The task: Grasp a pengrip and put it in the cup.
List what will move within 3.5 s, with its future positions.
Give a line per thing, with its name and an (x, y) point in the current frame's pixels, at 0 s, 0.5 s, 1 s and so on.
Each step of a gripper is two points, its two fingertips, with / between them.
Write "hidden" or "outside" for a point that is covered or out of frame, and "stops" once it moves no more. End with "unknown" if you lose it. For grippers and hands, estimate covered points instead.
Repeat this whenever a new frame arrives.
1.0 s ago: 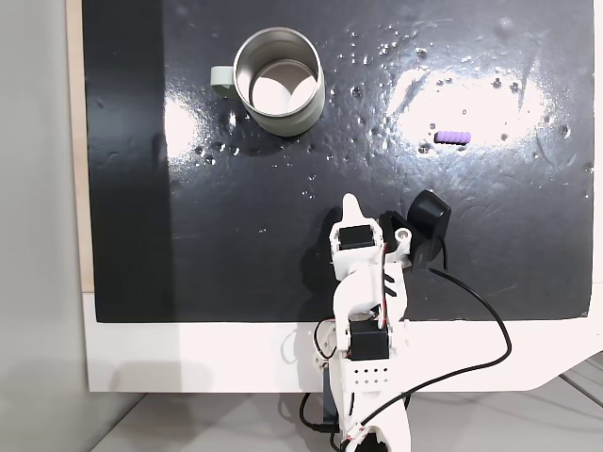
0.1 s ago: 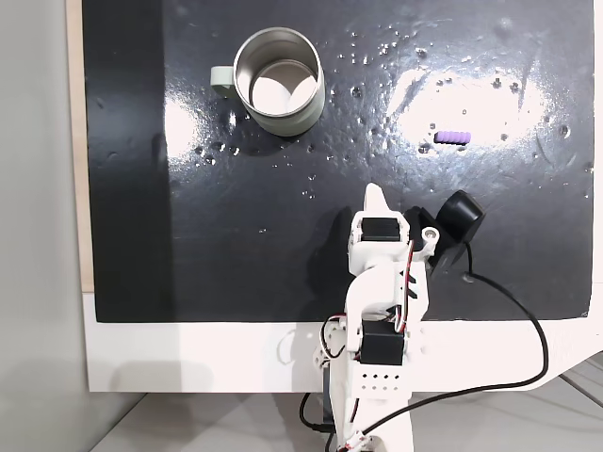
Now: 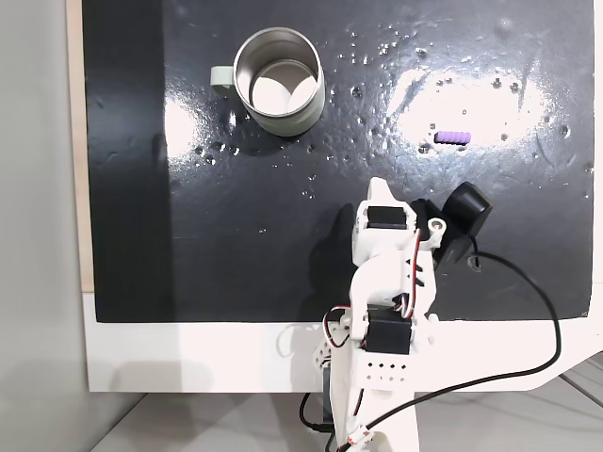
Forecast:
purple pen grip: (453, 137) (453, 137) hidden hidden (453, 137) (416, 123) (368, 105) (321, 87)
gripper: (383, 180)/(383, 180) (412, 153)/(412, 153) (440, 136)/(446, 123) (453, 145)/(461, 123) (457, 153)/(464, 132) (457, 152)/(458, 151) (433, 133)/(433, 131) (328, 88)/(328, 87)

